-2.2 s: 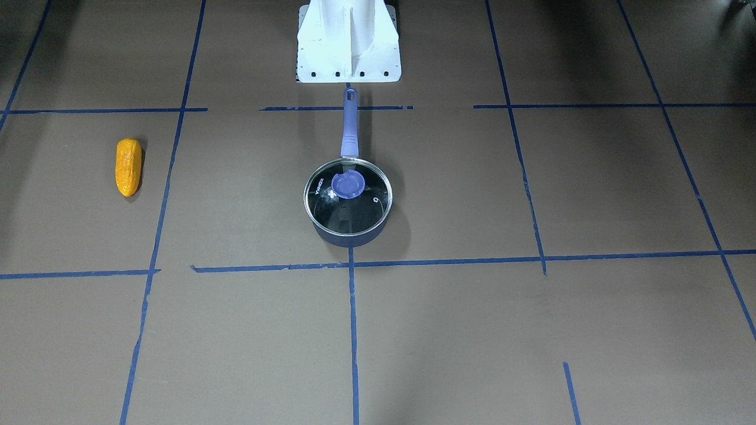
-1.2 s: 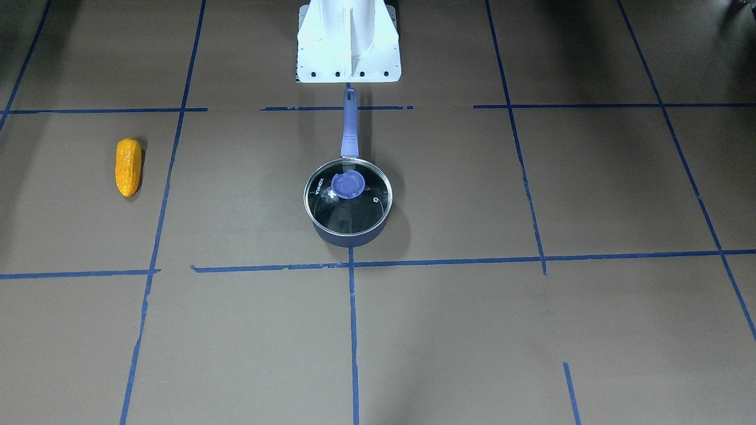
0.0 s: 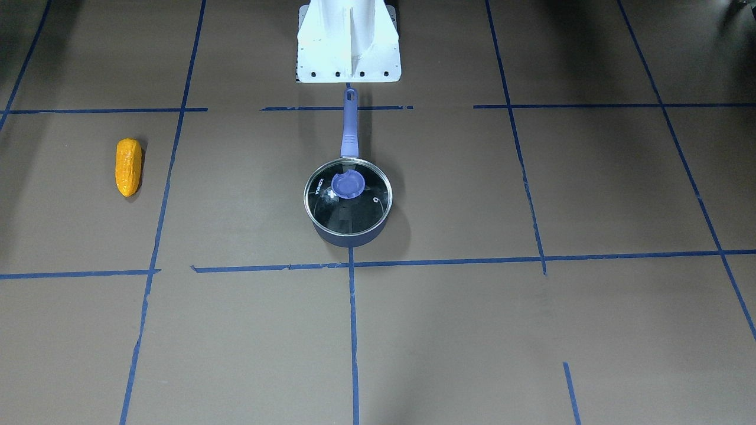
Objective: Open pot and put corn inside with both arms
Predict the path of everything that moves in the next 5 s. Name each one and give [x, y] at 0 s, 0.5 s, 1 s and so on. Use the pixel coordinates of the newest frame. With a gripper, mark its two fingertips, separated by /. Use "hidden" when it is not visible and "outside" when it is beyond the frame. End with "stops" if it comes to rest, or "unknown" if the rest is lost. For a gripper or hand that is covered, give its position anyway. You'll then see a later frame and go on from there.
robot's left gripper: outside outside [682, 111]/[636, 105] [575, 103]/[524, 99] [495, 110]/[443, 109] [423, 143]/[372, 145] [381, 170]/[333, 174] [369, 177]/[322, 182] [367, 184]/[322, 188] [367, 189]/[322, 192] [365, 191]/[325, 194]

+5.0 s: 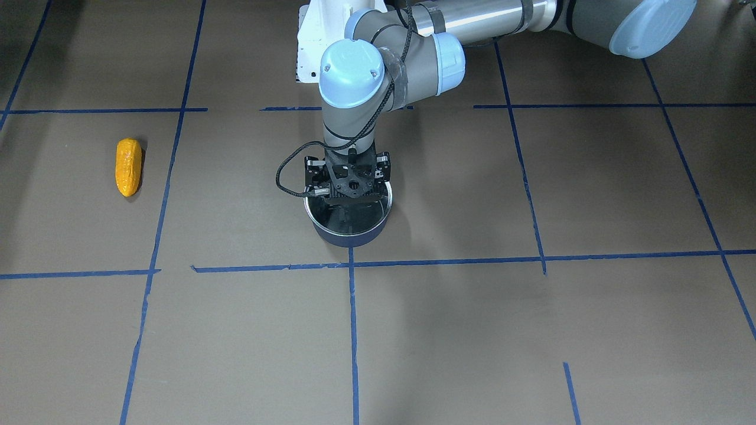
glass lid with blue knob: [348, 196] [357, 190] [366, 184] [391, 181] [432, 181] [471, 182] [469, 188] [466, 194] [463, 200] stops
robot's left gripper: [366, 191]/[325, 194] [362, 183]/[330, 185] [369, 167]/[336, 170] [422, 169]/[388, 170] [475, 175]/[441, 174] [487, 173]/[454, 172] [484, 183]/[454, 183] [477, 197]/[449, 197] [477, 198]/[449, 198] [484, 196]/[456, 196] [486, 195]/[458, 195]
robot's right gripper: outside outside outside outside outside [21, 185]/outside [82, 184]/[40, 185] [107, 181]/[65, 182] [120, 176]/[78, 177] [130, 173]/[88, 174] [135, 171]/[94, 172]

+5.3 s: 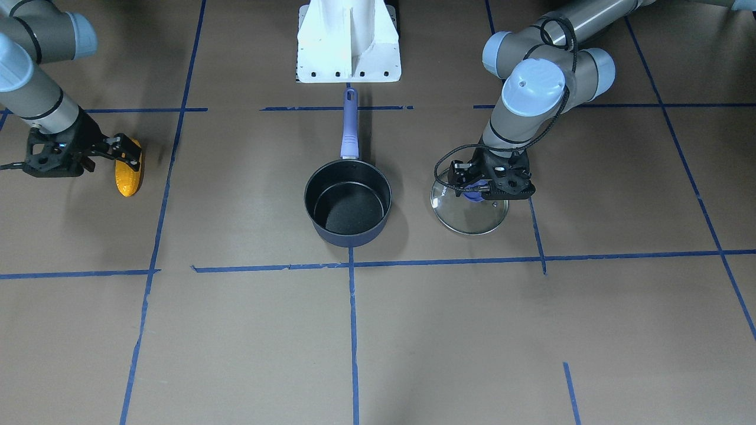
yellow corn cob: [129, 166] [128, 166] [126, 166] [127, 169] [147, 178] [205, 182] [255, 185] [305, 187] [343, 190] [344, 197] [344, 203]
robot's left gripper: [488, 194]/[456, 195] [494, 177]/[453, 178] [496, 168]/[453, 170] [501, 166]/[458, 166] [541, 174]/[496, 172] [595, 184]/[548, 180] [642, 194]/[594, 188] [674, 197]/[626, 189] [724, 199]/[675, 190] outside/[721, 185] outside
robot's right gripper: [139, 169]/[98, 170] [150, 165]/[109, 167] [144, 166]/[118, 167] [134, 165]/[117, 166] [156, 175]/[138, 176] [229, 170]/[208, 171] [319, 167]/[299, 167] [352, 181]/[333, 179] [359, 180]/[331, 178] [365, 181]/[319, 177] [290, 188]/[241, 186]

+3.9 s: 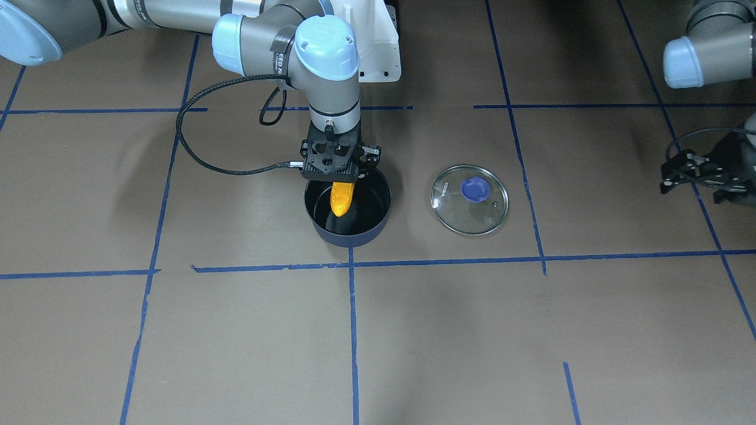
yellow corn cob: [343, 189] [343, 195] [344, 202] stops
robot's left gripper: [711, 200]/[661, 191] outside/[709, 186] outside/[755, 181] outside outside outside stops
robot's right gripper: [354, 181]/[334, 179] [368, 179]/[323, 175] [321, 187]/[273, 184] [179, 193]/[125, 198] [57, 206]/outside outside outside outside outside stops

